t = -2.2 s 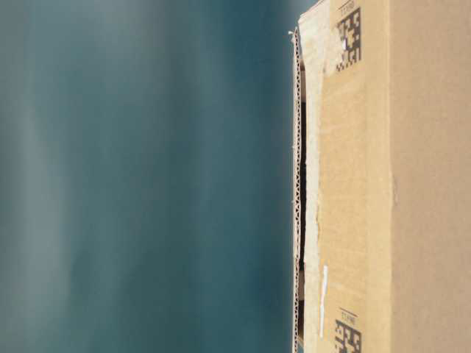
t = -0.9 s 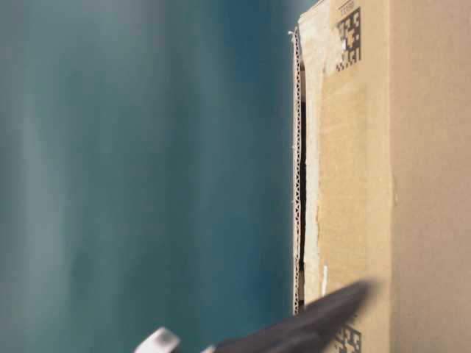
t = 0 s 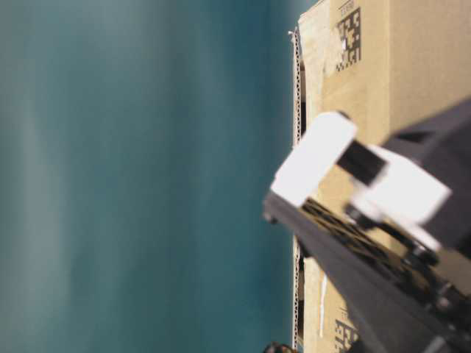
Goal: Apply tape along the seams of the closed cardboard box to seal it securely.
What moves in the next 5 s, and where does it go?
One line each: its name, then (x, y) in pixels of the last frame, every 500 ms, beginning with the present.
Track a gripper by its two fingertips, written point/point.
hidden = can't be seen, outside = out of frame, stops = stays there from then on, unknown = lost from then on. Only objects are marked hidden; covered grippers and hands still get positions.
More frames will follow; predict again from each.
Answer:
strip of tan tape: hidden hidden hidden hidden (200, 143) (253, 182) (296, 211) (297, 211) stops
left gripper: outside outside (419, 0)/(434, 0) (225, 96)/(239, 98) (136, 167)/(148, 170) (205, 206)/(215, 209) (256, 234)/(263, 237) (261, 239)/(269, 242) (266, 244)/(274, 247) (270, 246)/(278, 249) (273, 245)/(280, 249)
right gripper: outside outside outside outside outside outside outside outside outside (175, 188)/(189, 185) (236, 199)/(249, 200)

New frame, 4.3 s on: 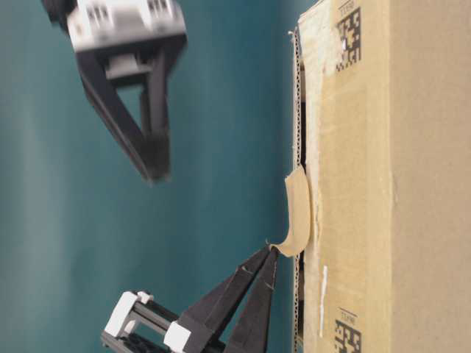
strip of tan tape: (298, 212) (300, 211) (301, 210) (308, 209) (314, 210) (316, 213) (317, 220) (319, 223) stops
left gripper: (269, 246)/(277, 249) (272, 246)/(279, 249) (274, 245)/(281, 249) (288, 238)/(296, 245) (292, 238)/(299, 245) (306, 254)/(314, 256) (289, 245)/(318, 272) (284, 248)/(319, 286) (291, 249)/(319, 279) (301, 241)/(320, 260) (311, 234)/(321, 240)
right gripper: (151, 183)/(164, 179) (211, 194)/(225, 194) (271, 206)/(285, 209) (291, 208)/(306, 211) (299, 210)/(317, 213) (302, 209)/(318, 213) (302, 208)/(318, 213) (305, 206)/(319, 210) (308, 205)/(320, 208) (310, 206)/(319, 207) (312, 207)/(319, 206)

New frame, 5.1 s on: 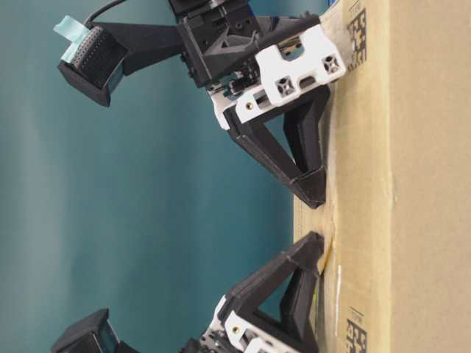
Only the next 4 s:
strip of tan tape: (321, 223) (322, 223) (323, 223) (325, 224) (320, 224) (323, 224) (331, 224) (331, 224) (317, 224)
left gripper: (313, 232)/(321, 236) (315, 240)/(322, 247) (317, 249)/(323, 258) (319, 257)/(324, 269) (316, 237)/(324, 246) (320, 233)/(331, 238) (330, 249)/(339, 253) (331, 284)/(340, 289) outside
right gripper: (313, 207)/(319, 206) (315, 203)/(320, 201) (316, 198)/(322, 196) (318, 193)/(324, 190) (313, 211)/(319, 207) (317, 218)/(324, 215) (328, 210)/(336, 207) (328, 169)/(334, 166) (155, 135)/(164, 133)

